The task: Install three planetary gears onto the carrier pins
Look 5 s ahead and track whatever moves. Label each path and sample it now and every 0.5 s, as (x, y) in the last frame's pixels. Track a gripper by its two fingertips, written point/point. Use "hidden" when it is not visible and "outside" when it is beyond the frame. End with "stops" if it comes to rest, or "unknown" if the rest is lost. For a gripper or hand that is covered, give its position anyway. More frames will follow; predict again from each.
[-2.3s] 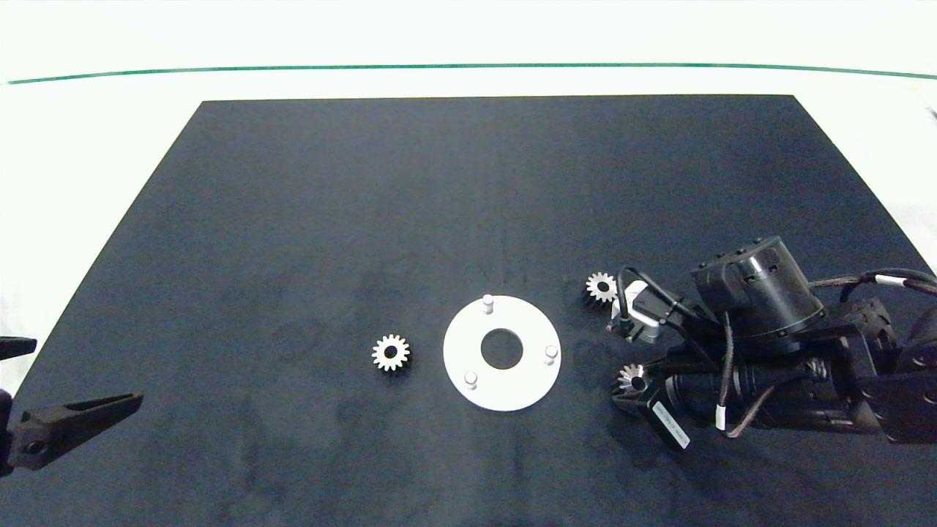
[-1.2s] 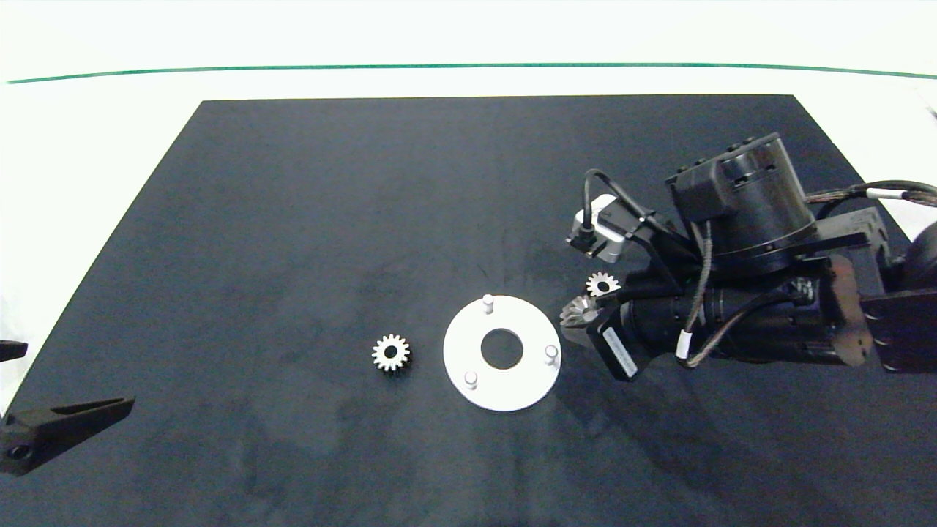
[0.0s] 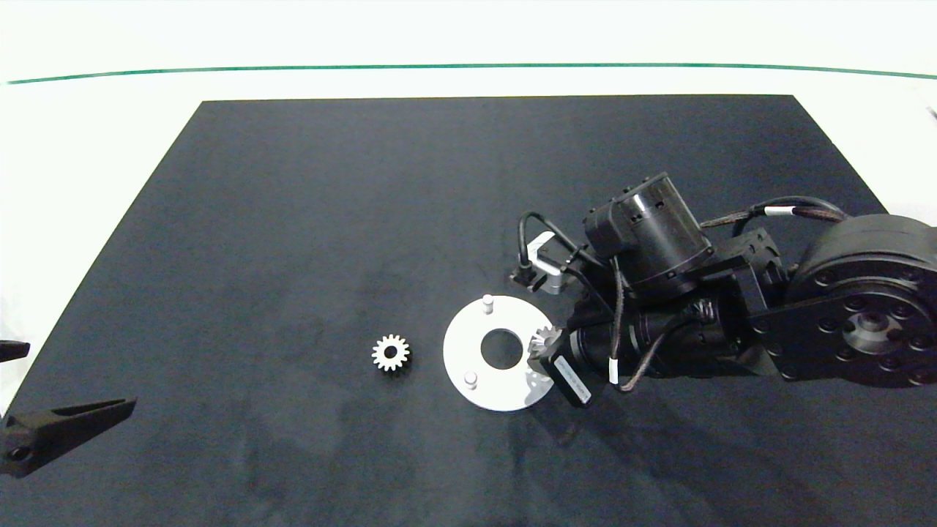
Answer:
robot's right gripper: (538, 351)/(550, 337) (538, 348)/(551, 335) (542, 349)/(554, 336) (544, 348)/(557, 335) (541, 350)/(553, 337) (543, 350)/(556, 336) (544, 353)/(556, 339) (522, 379)/(576, 319) (528, 361)/(584, 304) (560, 289)/(623, 246) (564, 281)/(625, 245)

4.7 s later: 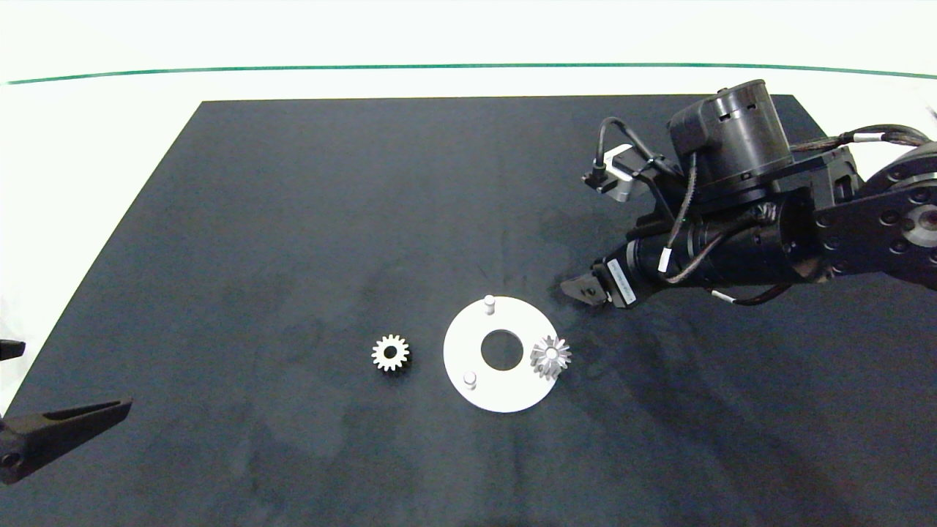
small silver gear: hidden hidden (600, 290) (600, 290) (600, 290) (600, 290) (600, 290) (600, 290) (600, 288) (597, 272) (568, 244)
robot's right gripper: (566, 280)/(629, 242) (568, 297)/(626, 260) (576, 297)/(626, 267) (581, 296)/(622, 272) (584, 295)/(616, 277) (586, 292)/(609, 279) (588, 294)/(603, 286) (593, 292)/(599, 288) (597, 285)/(597, 285) (592, 271)/(592, 271) (562, 243)/(562, 243)

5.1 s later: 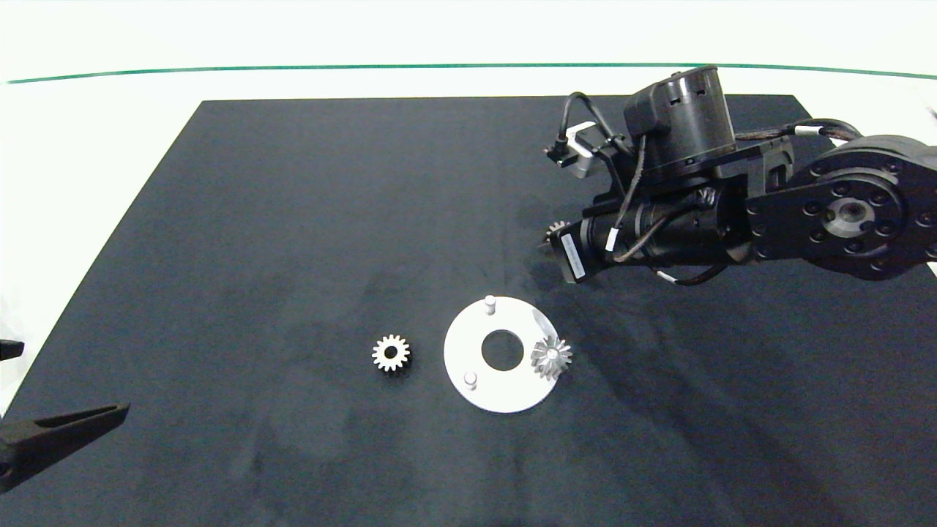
small silver gear: (561, 237) (534, 235) (514, 250) (502, 267) (501, 274) (496, 278) (490, 286) (490, 289) (493, 291) stops
robot's right gripper: (554, 236)/(554, 236) (529, 230)/(529, 230) (506, 253)/(506, 253) (500, 268)/(500, 268) (499, 275)/(499, 275) (494, 279)/(494, 279) (487, 286)/(487, 286) (487, 291)/(487, 291) (491, 291)/(491, 291) stops

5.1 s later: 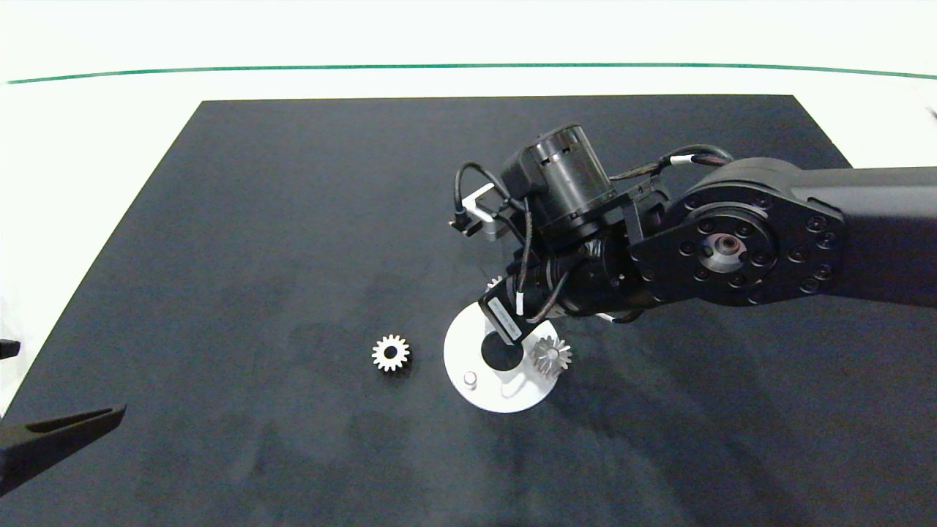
robot's right gripper: (498, 292)/(498, 292) (497, 290)/(497, 290) (495, 290)/(495, 290) (493, 292)/(493, 292) (494, 294)/(494, 294) (494, 295)/(494, 295) (491, 289)/(491, 289) (486, 292)/(486, 292) (486, 290)/(486, 290) (460, 318)/(513, 275) (462, 324)/(520, 276)

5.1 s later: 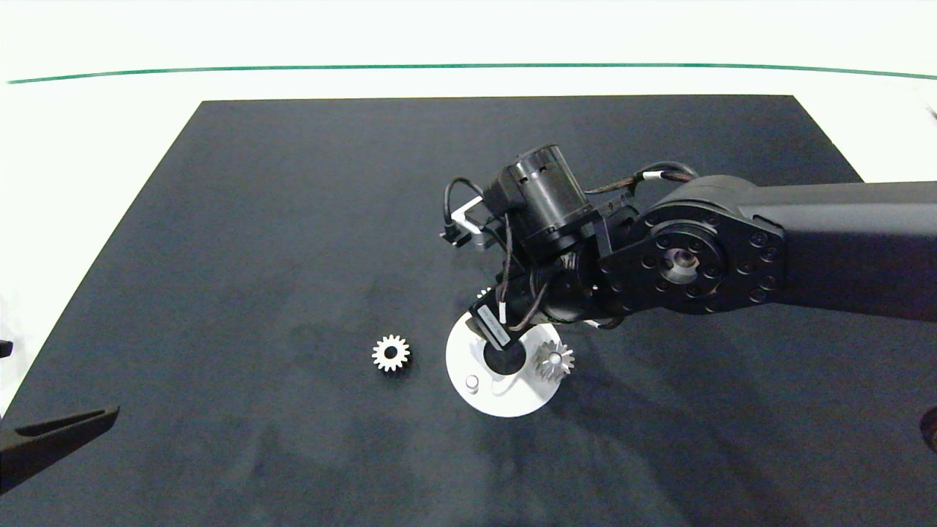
robot's left gripper: outside/(104, 406) outside/(110, 394) (36, 288)/(143, 327) (164, 319)/(248, 374) (296, 308)/(364, 361) (316, 308)/(382, 358) (350, 309)/(414, 366) (369, 313)/(429, 368) (357, 323)/(415, 377) (365, 326)/(417, 374) (368, 329)/(412, 368)
robot's right gripper: (462, 324)/(520, 276) (492, 299)/(556, 251) (614, 334)/(697, 280) (819, 307)/(926, 254) (894, 300)/outside (894, 306)/outside stops

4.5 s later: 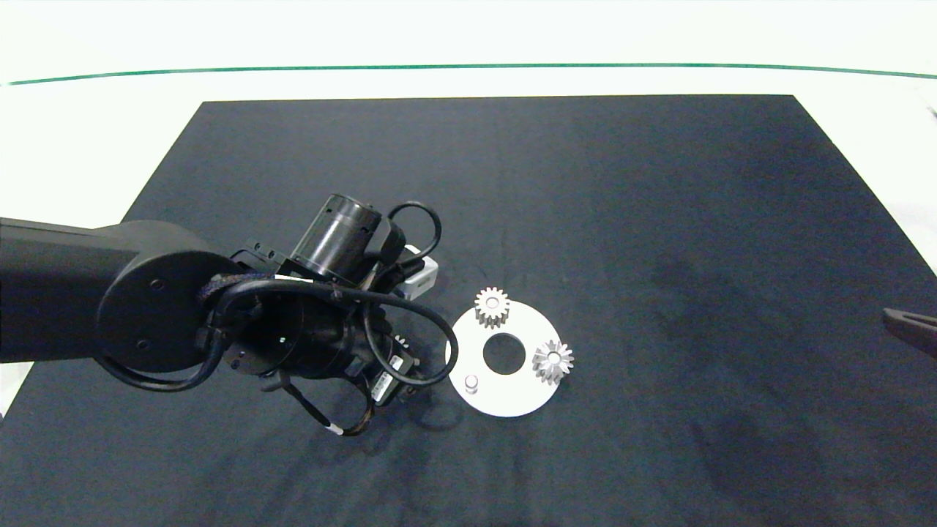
small silver gear: (391, 354) (391, 354) (391, 353) (391, 350) (391, 346) (393, 352) (395, 357) (452, 356) (463, 356) (468, 360) (467, 371)
robot's left gripper: (365, 326)/(417, 374) (368, 330)/(411, 368) (366, 337)/(400, 366) (375, 335)/(401, 355) (382, 336)/(399, 348) (373, 346)/(381, 353) (390, 354)/(395, 359) (445, 345)/(451, 352) (472, 352)/(478, 359) (462, 355)/(466, 361) (462, 359)/(466, 365)
robot's right gripper: (891, 309)/outside (892, 309)/outside (889, 312)/outside (886, 315)/outside (882, 316)/outside (881, 322)/outside (894, 310)/outside (901, 306)/outside (925, 304)/outside (930, 304)/outside (933, 307)/outside

